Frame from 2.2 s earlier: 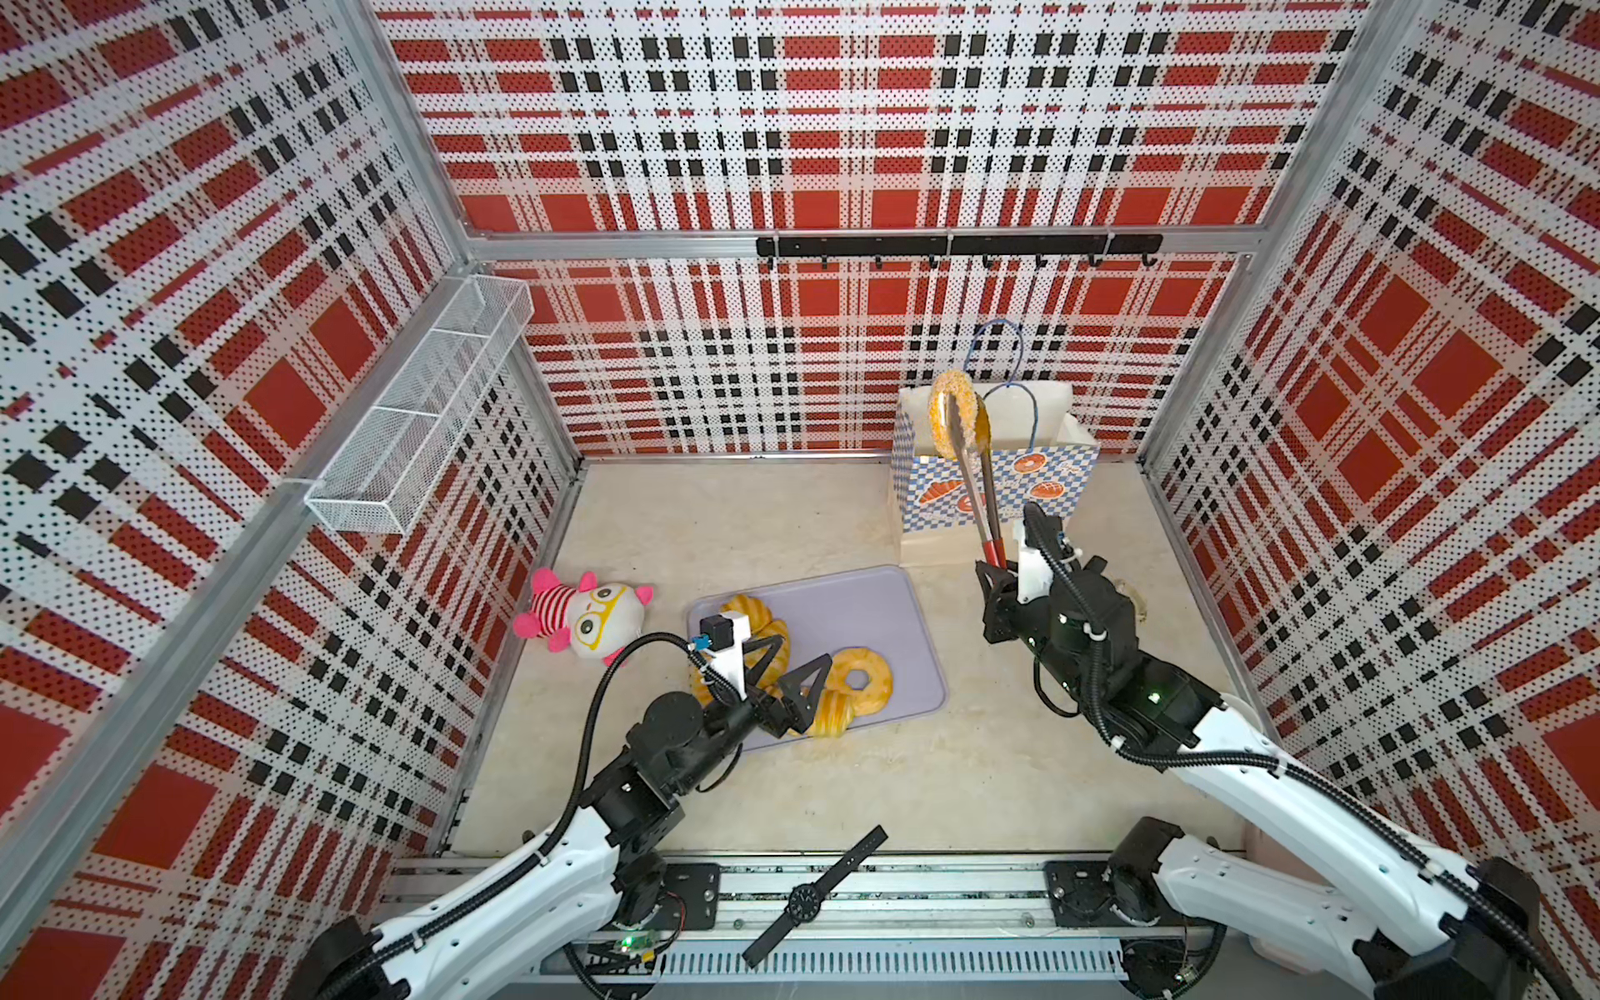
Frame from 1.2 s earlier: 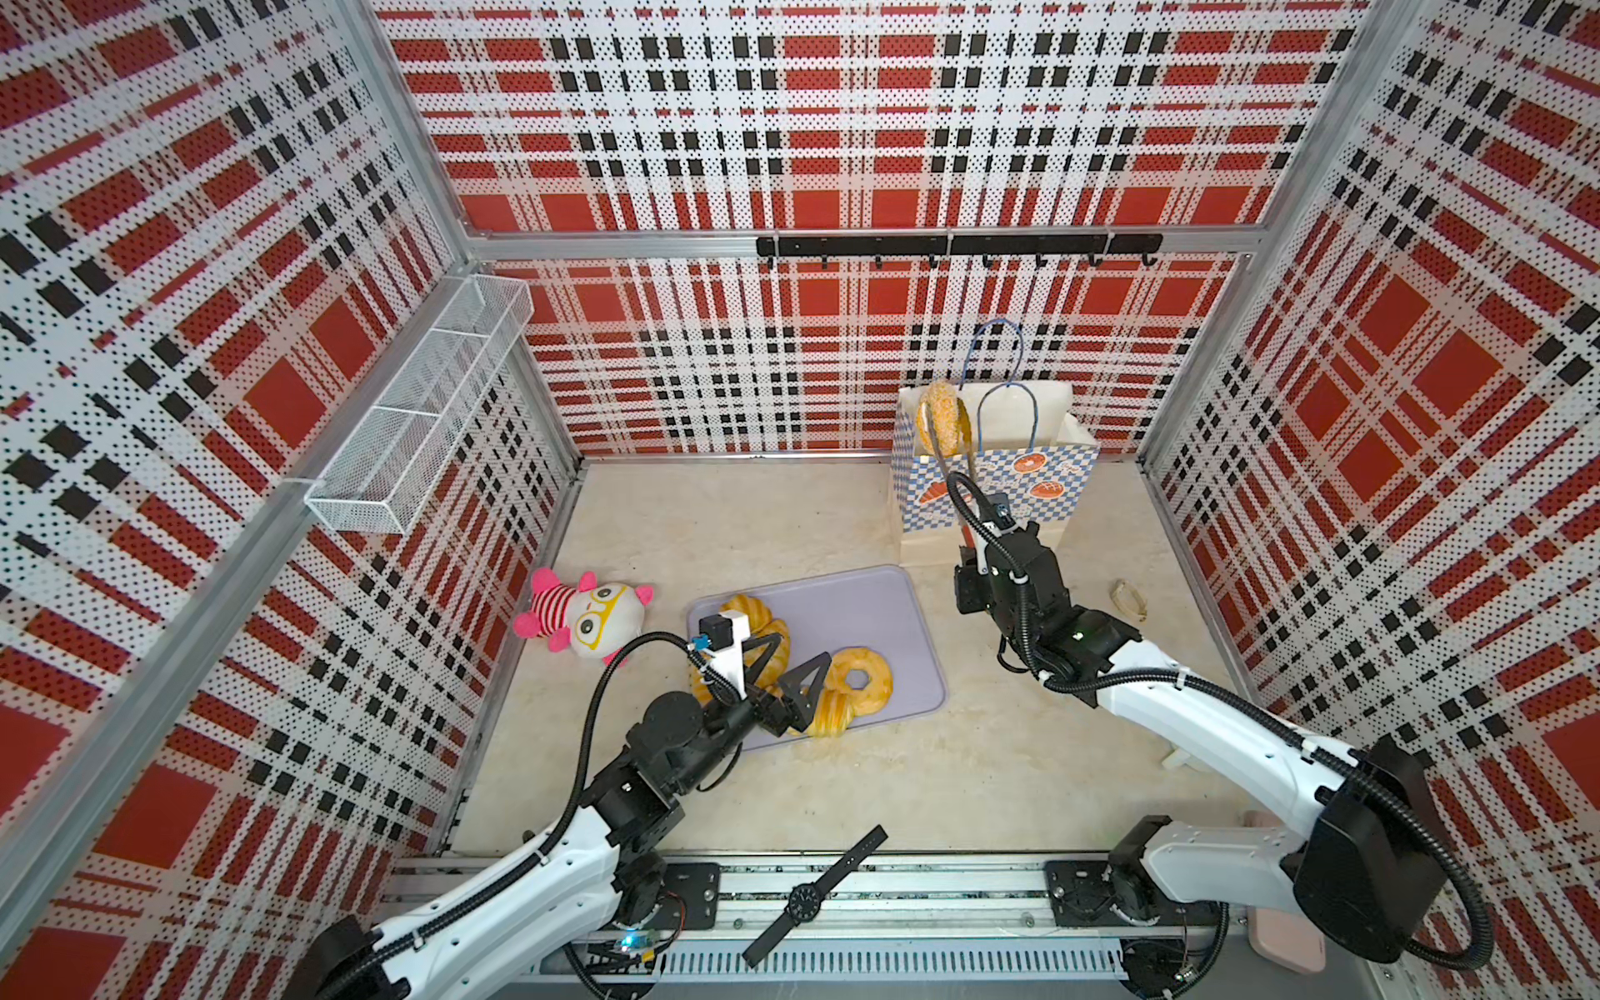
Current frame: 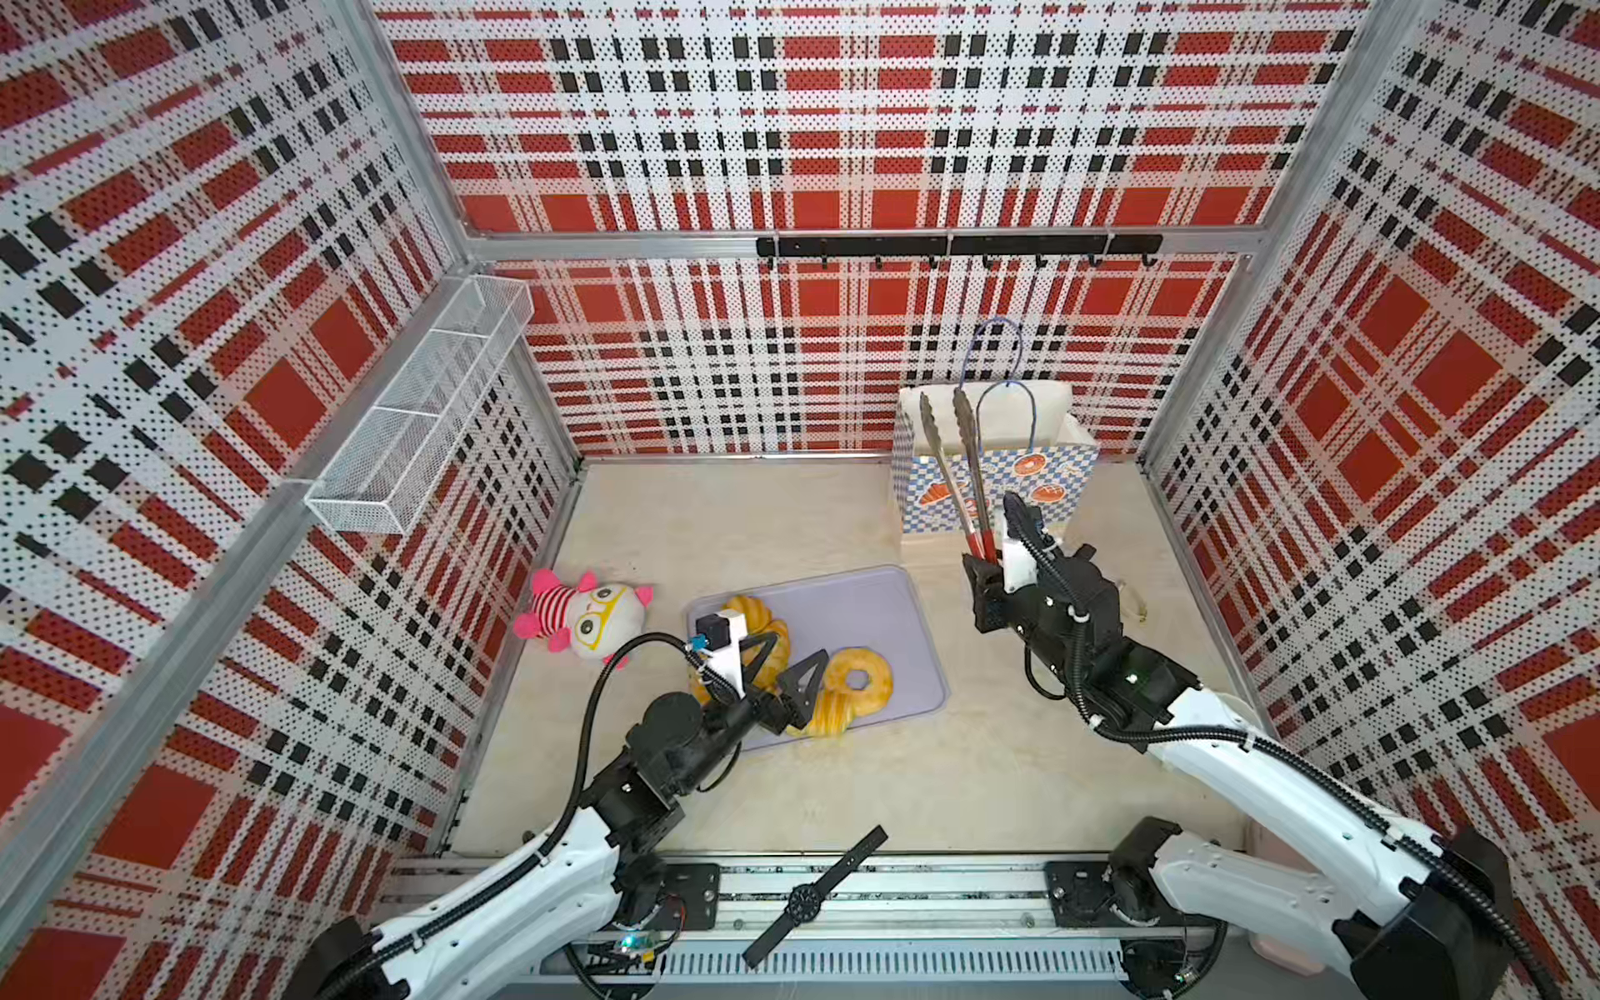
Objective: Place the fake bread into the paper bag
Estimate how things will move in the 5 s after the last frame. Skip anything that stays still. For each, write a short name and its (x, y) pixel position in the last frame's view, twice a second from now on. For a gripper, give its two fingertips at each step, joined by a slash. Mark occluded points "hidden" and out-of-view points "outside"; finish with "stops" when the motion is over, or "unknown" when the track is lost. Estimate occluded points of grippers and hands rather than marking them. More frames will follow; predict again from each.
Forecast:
red-handled metal tongs: (968, 487) (933, 510) (912, 546) (899, 581) (881, 613) (842, 640) (827, 640) (813, 640) (825, 636) (845, 630) (898, 549)
small yellow croissant: (743, 615) (743, 615) (743, 615) (743, 615) (743, 615) (743, 614) (746, 611) (749, 608) (759, 598) (770, 585) (834, 474)
robot's left gripper: (776, 635)/(826, 655) (767, 633)/(818, 647) (737, 637)/(789, 635) (740, 638)/(791, 637) (725, 652)/(772, 635) (702, 647)/(747, 619) (687, 646)/(730, 615) (688, 648)/(731, 617) (689, 648)/(732, 617) (721, 640)/(766, 619) (768, 587)/(812, 578)
robot's right gripper: (965, 558)/(984, 553) (935, 582)/(953, 574) (918, 631)/(937, 619) (947, 654)/(966, 638) (930, 680)/(947, 663) (856, 666)/(870, 648) (835, 663)/(849, 644) (825, 667)/(840, 649) (836, 668)/(845, 656) (865, 662)/(876, 651) (928, 610)/(941, 601)

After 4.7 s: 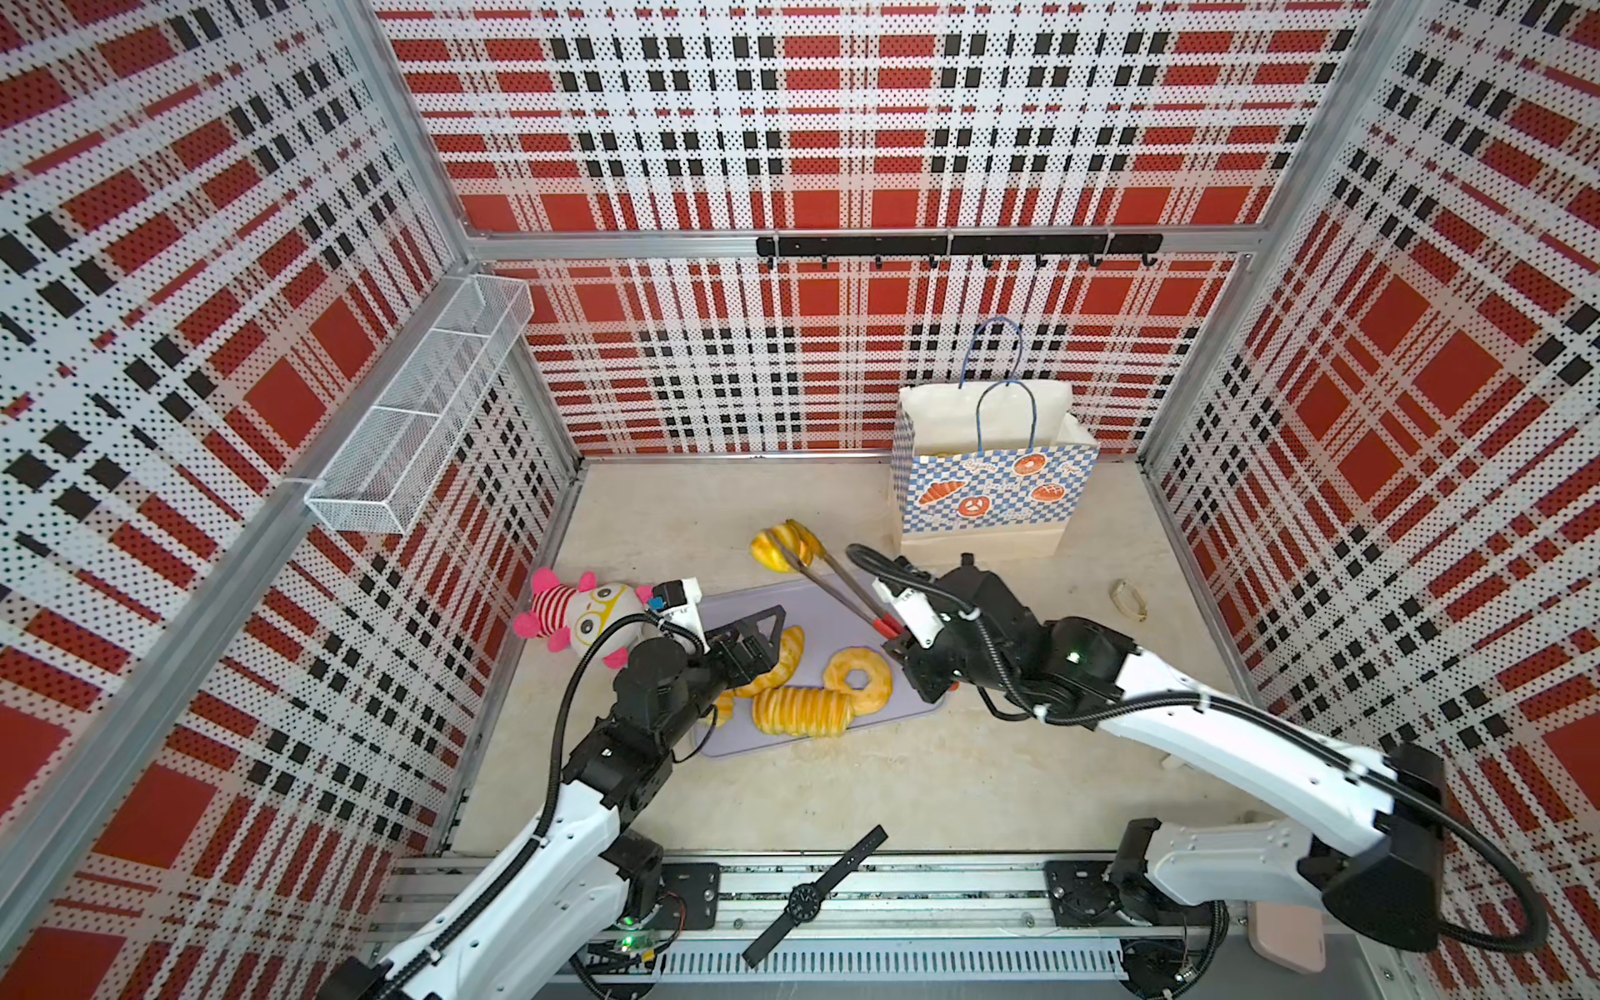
red-handled metal tongs: (855, 597) (919, 528) (952, 506) (978, 491) (984, 486) (961, 482) (963, 483) (964, 485) (958, 504) (941, 589) (945, 634)
small yellow croissant: (788, 545) (859, 445) (907, 418) (945, 404) (958, 408) (932, 409) (937, 407) hidden hidden hidden hidden
robot's left gripper: (739, 626)/(783, 611) (784, 564)/(830, 562) (788, 586)/(837, 596) (787, 589)/(836, 604) (782, 592)/(833, 608) (784, 593)/(835, 608) (784, 593)/(835, 608) (784, 593)/(835, 608) (769, 589)/(822, 593) (748, 596)/(804, 583) (726, 651)/(782, 635)
robot's right gripper: (888, 646)/(900, 635) (949, 594)/(963, 586) (982, 584)/(998, 578) (991, 563)/(1007, 559) (978, 562)/(992, 559) (966, 539)/(980, 537) (969, 539)/(991, 536) (970, 549)/(991, 545) (967, 576)/(987, 568) (950, 663)/(968, 654) (957, 693)/(973, 681)

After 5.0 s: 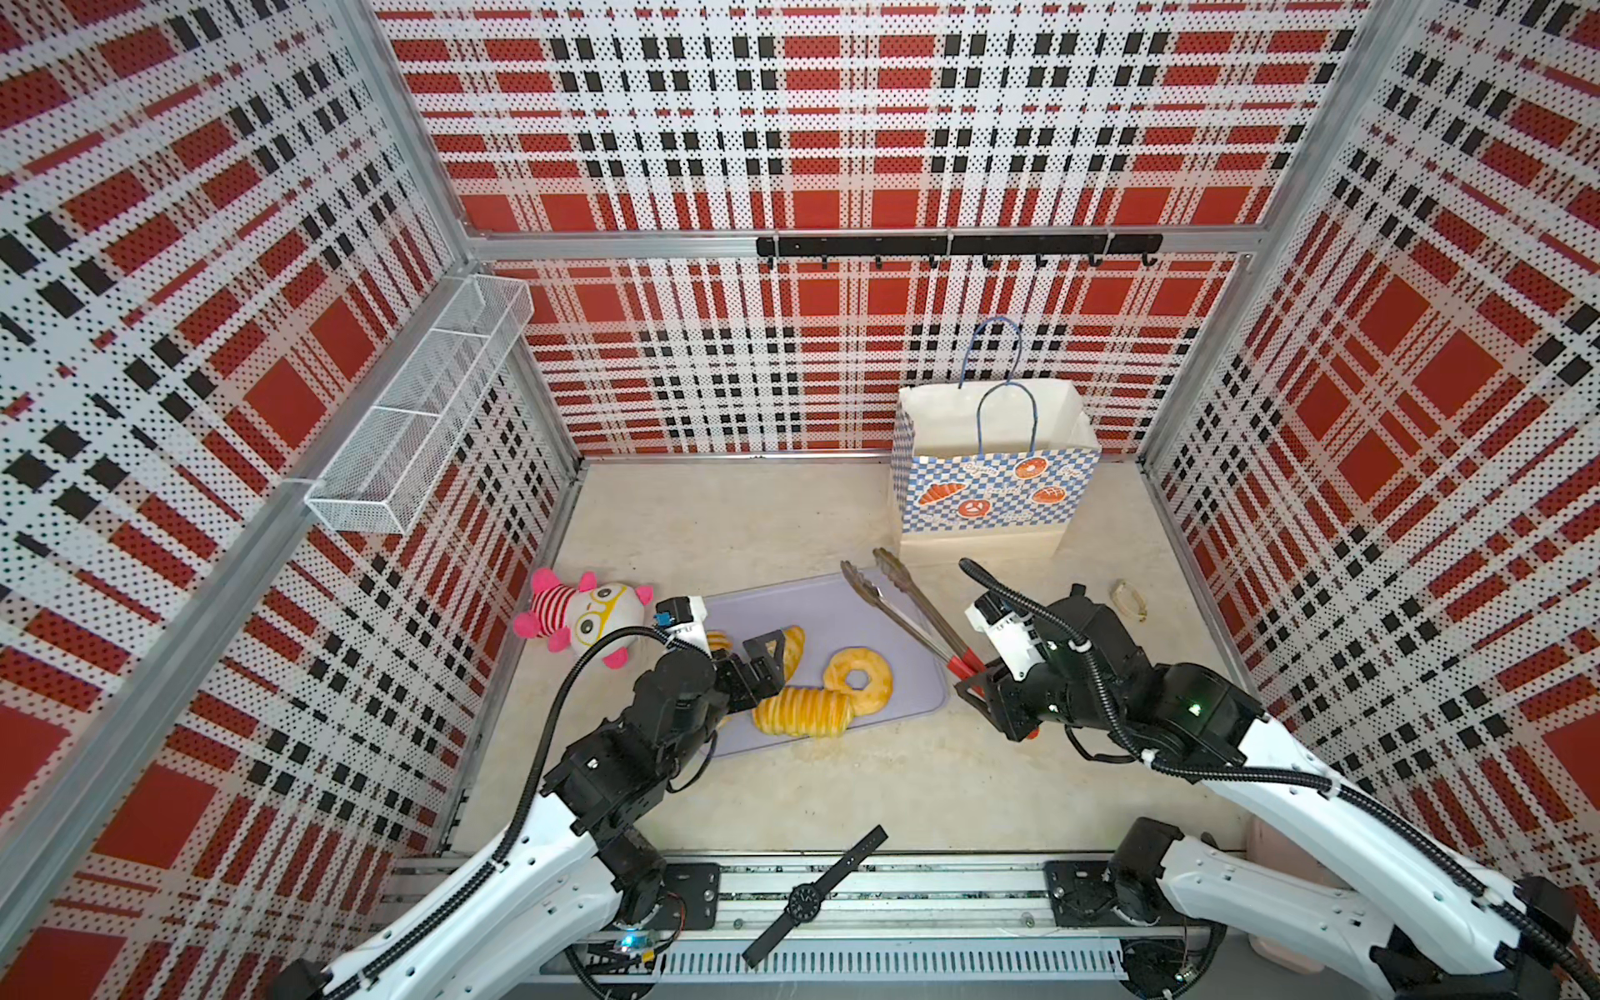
red-handled metal tongs: (945, 637) (935, 637) (920, 687) (900, 697) (887, 687) (881, 654) (934, 537) (968, 490) (983, 481) (991, 477) (995, 471)
long ridged bread: (803, 710) (803, 710) (803, 710) (803, 710) (801, 679) (798, 614) (880, 447) (942, 394) (965, 396) (975, 397) (977, 390)
golden bread roll: (775, 660) (775, 660) (775, 660) (777, 658) (770, 651) (755, 637) stops
robot's left gripper: (726, 653)/(782, 636) (716, 663)/(768, 641) (724, 665)/(778, 645) (726, 661)/(778, 643) (731, 664)/(783, 647) (726, 657)/(776, 641) (736, 617)/(780, 618) (768, 589)/(816, 604) (761, 602)/(807, 625) stops
robot's right gripper: (958, 690)/(974, 678) (984, 681)/(994, 658) (992, 713)/(996, 687) (967, 719)/(969, 692) (952, 730)/(953, 704) (951, 698)/(955, 683) (968, 605)/(981, 597) (989, 544)/(1002, 542) (991, 536)/(1004, 535) stops

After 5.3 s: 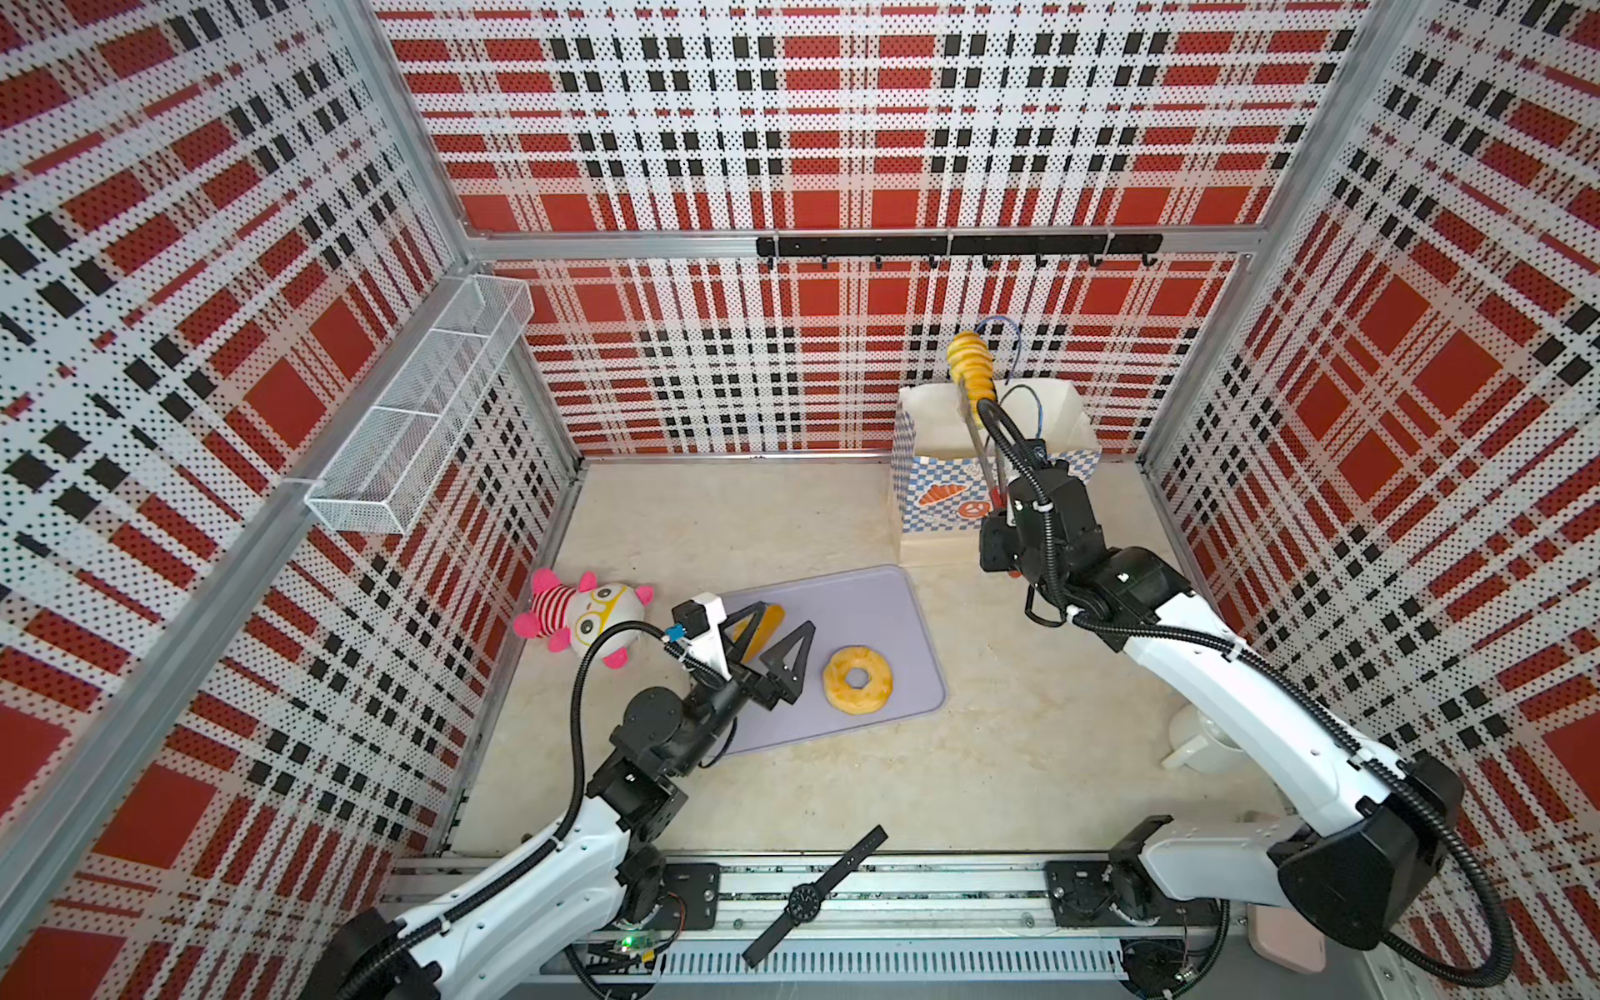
red-handled metal tongs: (995, 465) (974, 466) (970, 470) (973, 477) (978, 471) (984, 482) (977, 519) (955, 589) (950, 657) (961, 694) (952, 710)
long ridged bread: (972, 380) (951, 384) (945, 390) (932, 427) hidden hidden hidden hidden hidden hidden hidden
robot's left gripper: (764, 605)/(812, 627) (766, 607)/(814, 627) (766, 607)/(814, 627) (765, 607)/(813, 626) (761, 605)/(810, 624) (756, 604)/(805, 622) (752, 604)/(802, 621) (753, 609)/(803, 621) (765, 608)/(817, 613) (797, 646)/(848, 652) (787, 647)/(840, 653)
robot's right gripper: (995, 516)/(1008, 515) (975, 510)/(991, 509) (972, 513)/(992, 513) (976, 516)/(999, 515) (984, 520)/(1008, 519) (988, 527)/(1010, 526) (1005, 581)/(1025, 575) (965, 657)/(984, 648) (975, 706)/(994, 697) (984, 739)/(1003, 730) (977, 750)/(994, 740)

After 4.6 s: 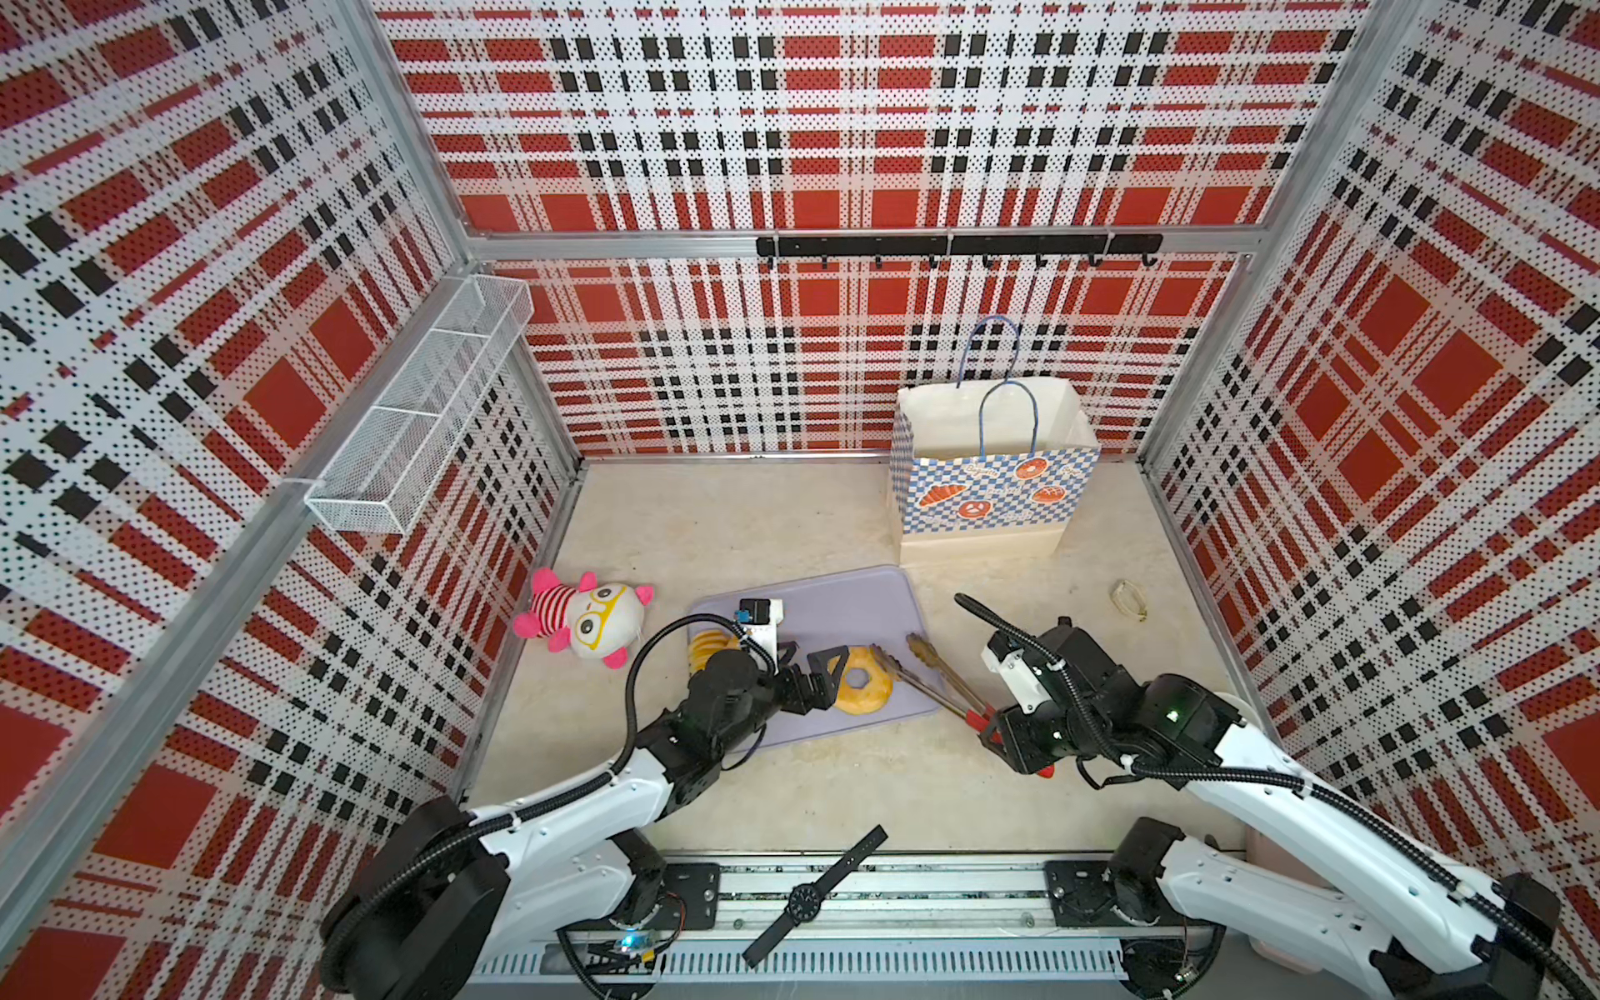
red-handled metal tongs: (963, 697) (951, 712) (955, 707) (963, 694) (965, 636) (967, 548) (974, 474) (978, 464) (979, 463) (974, 467) (957, 493)
ring-shaped bread: (857, 677) (857, 677) (866, 664) (875, 640) (881, 570) (895, 465) (920, 382) (935, 376) (945, 380) hidden hidden
robot's left gripper: (796, 646)/(847, 652) (787, 648)/(840, 654) (784, 646)/(837, 652) (781, 643)/(835, 648) (775, 635)/(828, 643) (764, 629)/(815, 643) (770, 619)/(819, 634) (794, 578)/(846, 596) stops
robot's right gripper: (983, 741)/(1001, 732) (976, 751)/(993, 741) (973, 752)/(986, 744) (987, 736)/(996, 731) (990, 694)/(999, 690) (983, 612)/(992, 609) (985, 547)/(996, 544) (987, 527)/(998, 525) (991, 525)/(1002, 522) (982, 531)/(1003, 524) (985, 556)/(1005, 550)

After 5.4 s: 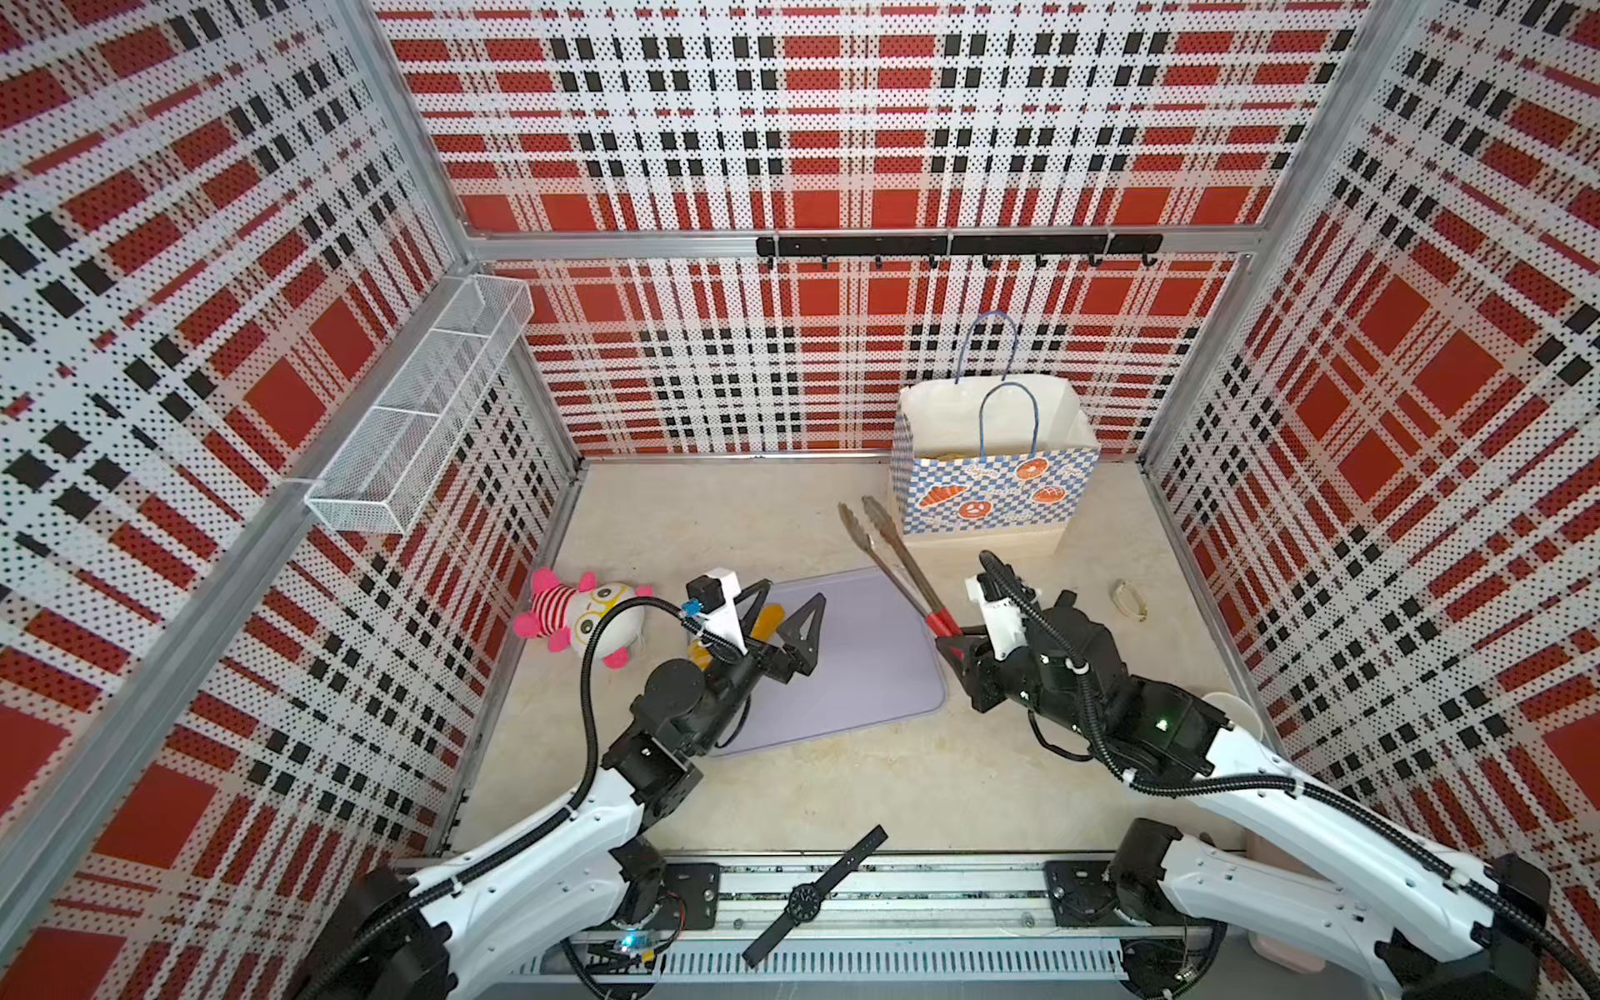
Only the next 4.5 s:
red-handled metal tongs: (908, 577) (891, 615) (864, 625) (860, 624) (857, 625) (849, 635) (833, 634) (839, 632) (903, 569) (972, 487)
golden bread roll: (752, 632) (752, 632) (752, 632) (752, 632) (752, 632) (752, 632) (752, 632) (762, 626) (844, 522) (941, 396)
robot's left gripper: (768, 583)/(822, 598) (771, 593)/(826, 605) (746, 608)/(798, 605) (701, 640)/(753, 619) (690, 621)/(747, 599) (697, 643)/(756, 623) (692, 643)/(751, 623) (690, 642)/(749, 622) (707, 607)/(757, 595) (758, 603)/(811, 609)
robot's right gripper: (939, 641)/(954, 634) (921, 677)/(935, 670) (913, 683)/(927, 667) (916, 667)/(925, 650) (916, 655)/(917, 636) (900, 653)/(897, 633) (868, 646)/(862, 626) (880, 648)/(877, 637) (946, 590)/(956, 579) (994, 554)/(1008, 550)

